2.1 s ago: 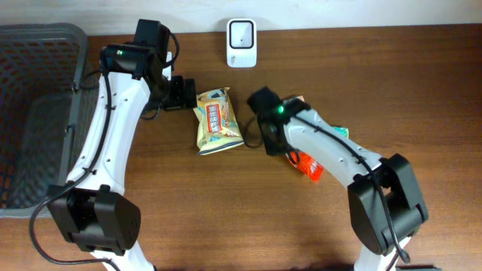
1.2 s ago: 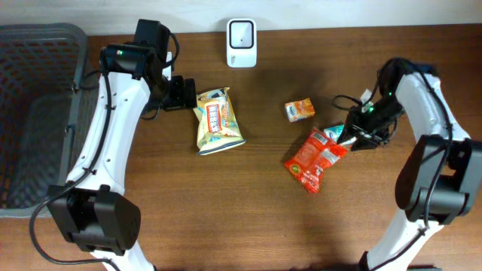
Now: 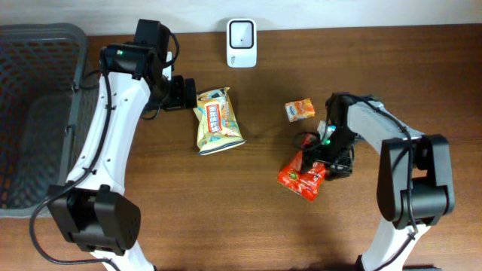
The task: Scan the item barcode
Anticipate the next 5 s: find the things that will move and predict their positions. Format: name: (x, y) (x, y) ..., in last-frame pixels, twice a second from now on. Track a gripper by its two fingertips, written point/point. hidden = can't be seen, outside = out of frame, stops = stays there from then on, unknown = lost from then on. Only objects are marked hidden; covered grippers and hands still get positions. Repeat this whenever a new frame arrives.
red snack bag: (305, 169) (285, 140) (285, 140) (322, 132) (297, 139) (294, 138) (288, 141) (275, 85) (262, 38) (247, 31) (344, 57)
orange tissue pack: (300, 110) (299, 106) (299, 106) (302, 103) (304, 98) stops
robot's right gripper: (303, 172)/(326, 177) (289, 132)/(303, 132) (288, 140)/(298, 143) (330, 124)/(330, 124) (269, 145)/(292, 142) (307, 137)/(307, 137) (293, 130)/(323, 133) (286, 135)/(286, 135) (267, 27)/(267, 27) (250, 25)/(250, 25) (373, 9)/(373, 9)

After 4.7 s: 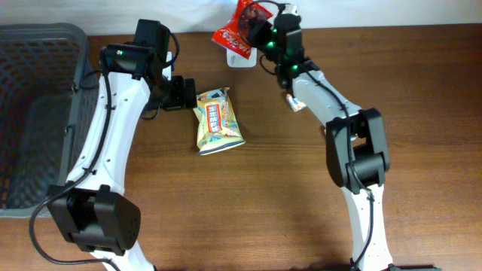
red snack bag: (241, 29) (413, 76) (468, 107) (465, 124) stops
teal tissue pack: (341, 134) (341, 134) (341, 134) (341, 134) (341, 132) (341, 127) (331, 111) (296, 90) (267, 85) hidden hidden
robot's right gripper: (254, 24)/(254, 25) (461, 57)/(461, 57) outside (435, 59)/(449, 87) (343, 135)/(355, 148) (346, 129)/(352, 137) (342, 123)/(342, 123) (281, 109)/(281, 109) (287, 25)/(287, 25) (267, 12)/(267, 12) (261, 21)/(262, 20)

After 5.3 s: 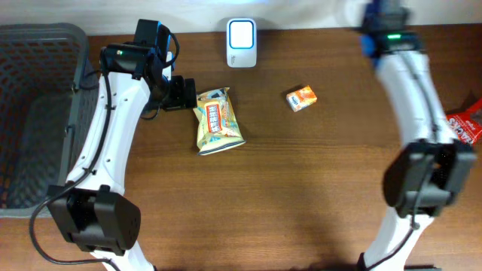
teal tissue pack: hidden (462, 124) (443, 134) stops
orange tissue pack: (301, 99) (301, 99) (301, 99) (301, 99) (291, 101) (289, 101) (287, 101) (281, 97) (271, 91) (274, 78) hidden
robot's right gripper: (393, 18)/(394, 18) (470, 96)/outside (348, 68)/(370, 84) (293, 86)/(322, 87) (274, 98)/(299, 98) (278, 99)/(302, 97) (288, 102)/(309, 102) (289, 98)/(303, 101) (281, 92)/(281, 92) (271, 88)/(271, 88) (255, 17)/(256, 17)

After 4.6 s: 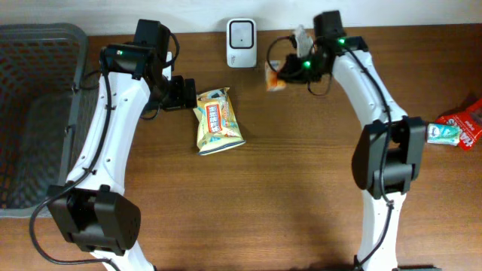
orange tissue pack: (275, 75) hidden hidden (447, 109) stops
yellow wipes packet: (218, 121) (218, 121) (218, 121) (218, 121) (218, 121) (218, 121) (220, 123) (245, 132) (264, 135) (272, 134) (279, 134)
robot's right gripper: (281, 74)/(282, 74) (253, 27)/(254, 27) (288, 29)/(288, 29) (459, 112)/(461, 114) (426, 43)/(451, 68) (245, 106)/(245, 106) (226, 133)/(226, 133) (291, 122)/(292, 123) (260, 157)/(260, 157) (280, 124)/(280, 124) (309, 138)/(310, 138)

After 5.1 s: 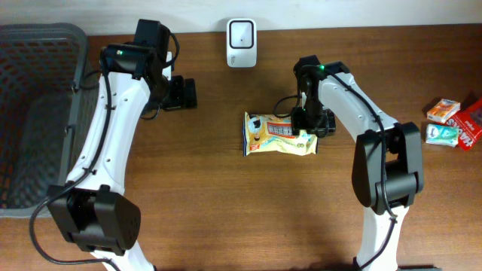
yellow wipes packet: (280, 134) (280, 134) (280, 134) (274, 134) (269, 131) (254, 127) (247, 127) (252, 125) (252, 124) (250, 123) (291, 116)
robot's left gripper: (153, 109)/(192, 103) (215, 103)/(218, 103) (260, 133)/(260, 133) (222, 113)/(222, 113) (247, 125)/(247, 125) (186, 111)/(217, 108) (183, 127)/(216, 123) (151, 94)/(187, 85) (139, 95)/(176, 87) stops
robot's right gripper: (301, 136)/(318, 136) (308, 130)/(308, 130) (309, 131)/(310, 131) (313, 120)/(313, 120) (309, 135)/(309, 135) (290, 120)/(320, 124) (270, 126)/(283, 127) (320, 85)/(320, 85) (268, 119)/(297, 122) (273, 124)/(273, 124) (326, 88)/(326, 88)

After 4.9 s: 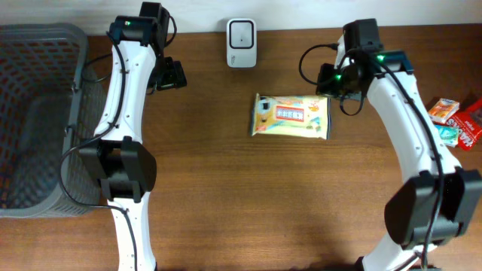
yellow wipes packet: (290, 117) (293, 116) (297, 114) (299, 114) (300, 116) (305, 115) (294, 114) (297, 116) (326, 122) (324, 122) (319, 122)
robot's right gripper: (322, 89)/(322, 89) (267, 117)/(298, 105) (261, 129)/(283, 114) (270, 123)/(272, 122) (277, 114)/(277, 114) (261, 128)/(290, 115) (278, 120)/(278, 120) (255, 85)/(255, 85) (364, 111)/(382, 123) (301, 110)/(304, 110) (276, 98)/(284, 97)

